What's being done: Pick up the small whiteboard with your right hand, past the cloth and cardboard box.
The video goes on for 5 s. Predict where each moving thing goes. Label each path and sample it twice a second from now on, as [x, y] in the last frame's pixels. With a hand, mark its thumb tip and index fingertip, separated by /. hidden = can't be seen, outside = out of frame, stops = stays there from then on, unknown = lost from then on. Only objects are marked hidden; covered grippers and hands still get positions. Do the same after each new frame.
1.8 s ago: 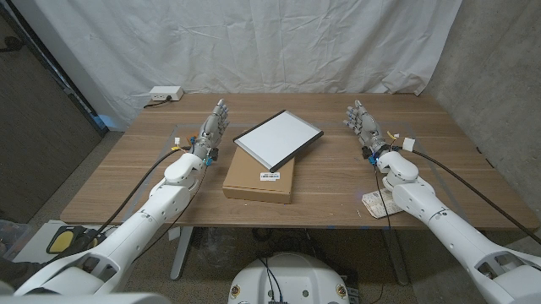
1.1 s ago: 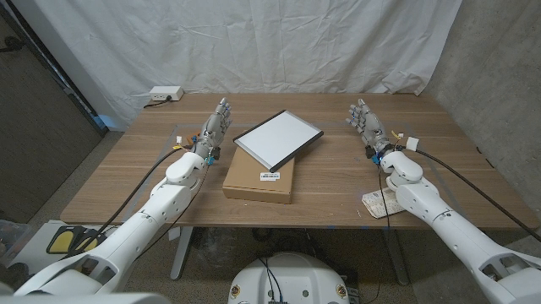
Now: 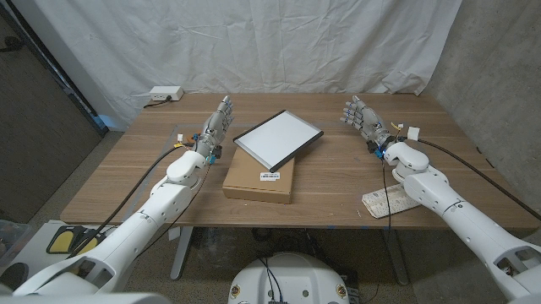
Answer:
right robot hand: [354, 96]/[347, 103] [348, 94]/[342, 102] [344, 94]/[338, 102] [340, 94]/[336, 103] [338, 96]/[334, 106] [335, 100]/[332, 110] [332, 104]/[330, 116] [331, 106]/[330, 119] [329, 109]/[329, 121] [328, 110]/[328, 124] [325, 113]/[327, 126]

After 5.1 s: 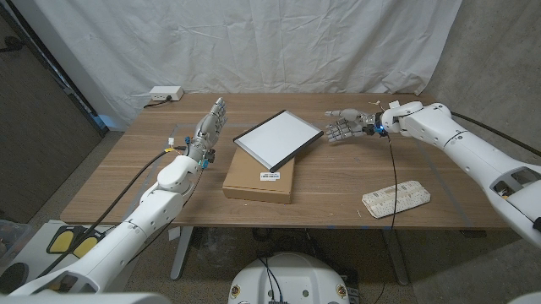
right robot hand: [325, 113]/[326, 127] [321, 116]/[323, 128] [320, 117]/[321, 129] [317, 117]/[319, 128] [315, 117]/[317, 129] [313, 119]/[316, 130] [311, 121]/[314, 131] [310, 123]/[313, 132] [309, 124]/[312, 133] stops

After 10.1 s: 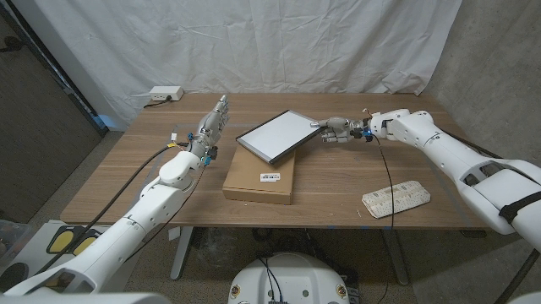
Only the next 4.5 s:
small whiteboard: [281, 135] [282, 132] [283, 128] [283, 124] [284, 120] [285, 116] [286, 112] [288, 108] [290, 104] [291, 102]
right robot hand: [310, 124]/[316, 129] [312, 122]/[317, 128] [313, 119]/[318, 125] [314, 115]/[319, 121] [315, 111]/[320, 117] [316, 107]/[321, 113] [319, 103]/[324, 108] [322, 99]/[327, 105] [323, 96]/[329, 102] [325, 95]/[330, 101]

